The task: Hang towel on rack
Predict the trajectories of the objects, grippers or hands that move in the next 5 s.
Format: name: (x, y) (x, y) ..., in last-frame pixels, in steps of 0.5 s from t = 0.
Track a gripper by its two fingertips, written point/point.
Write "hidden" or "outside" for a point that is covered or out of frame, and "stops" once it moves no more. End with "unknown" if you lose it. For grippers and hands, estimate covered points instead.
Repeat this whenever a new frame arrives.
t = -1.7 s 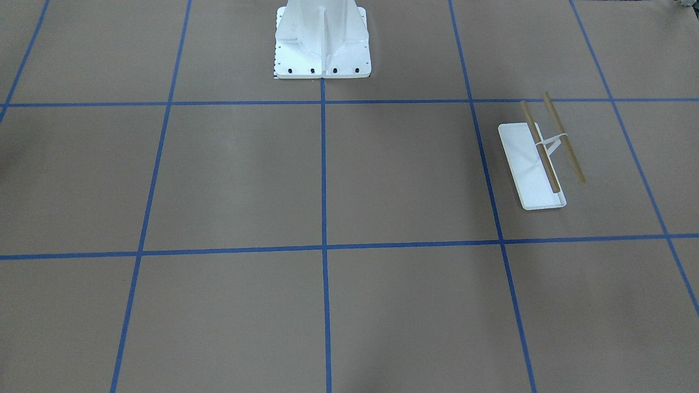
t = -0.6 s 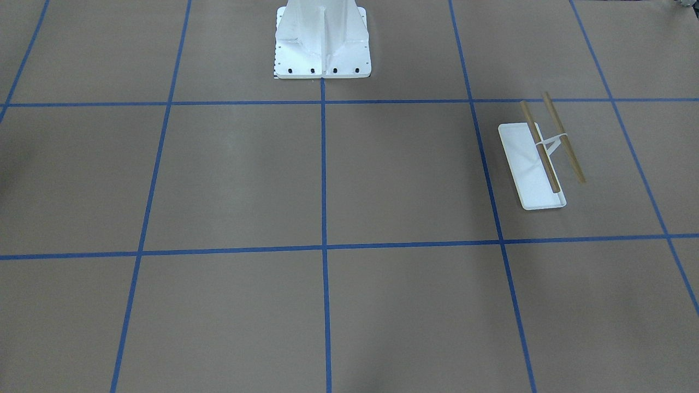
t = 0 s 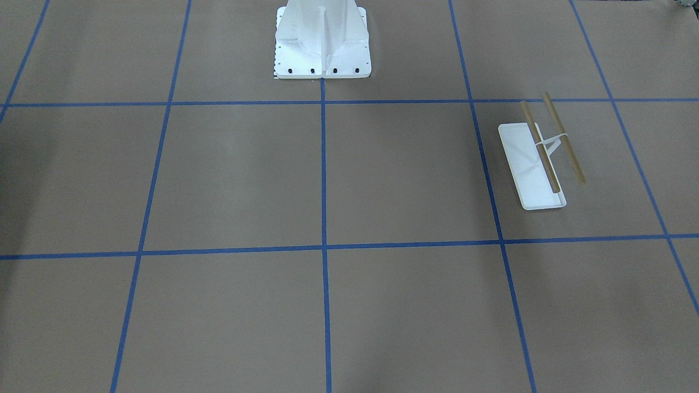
blue and grey towel: hidden hidden (163, 233) (202, 210) (241, 187) (280, 164) (284, 162) (284, 162) (287, 163) (337, 172) (401, 166)
robot's left gripper: outside outside (689, 237)/(648, 240) (516, 228)/(477, 237) (410, 193)/(370, 206) (356, 174)/(314, 187) (342, 170)/(301, 182) (323, 174)/(304, 179) (316, 178)/(315, 178) (340, 164)/(340, 164) (409, 142)/(408, 142)
robot's right gripper: outside outside (133, 205)/(132, 206) (227, 158)/(226, 158) (273, 135)/(272, 136) (279, 132)/(279, 133) (279, 130)/(279, 131) (279, 130)/(278, 130) (277, 130)/(273, 132) (234, 122)/(200, 138) (157, 114)/(101, 133)

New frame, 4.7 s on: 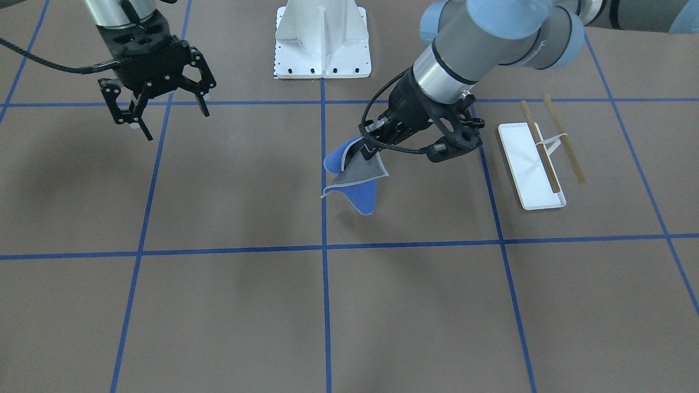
blue and grey towel: (355, 175) (426, 162) (496, 149) (540, 139) (552, 134) (550, 134) (544, 137) stops
robot's left gripper: (364, 156)/(364, 156) (436, 133)/(435, 133) (525, 126)/(524, 126) (589, 118)/(589, 118) (610, 123)/(610, 123) (616, 135)/(614, 135) (647, 139)/(619, 143) (698, 145)/(661, 150) outside/(694, 150) outside outside
robot's right gripper: (204, 116)/(155, 137) (131, 114)/(73, 131) (93, 126)/(34, 136) (99, 122)/(42, 133) (100, 122)/(43, 133) (98, 122)/(41, 133) (46, 128)/outside outside outside outside outside

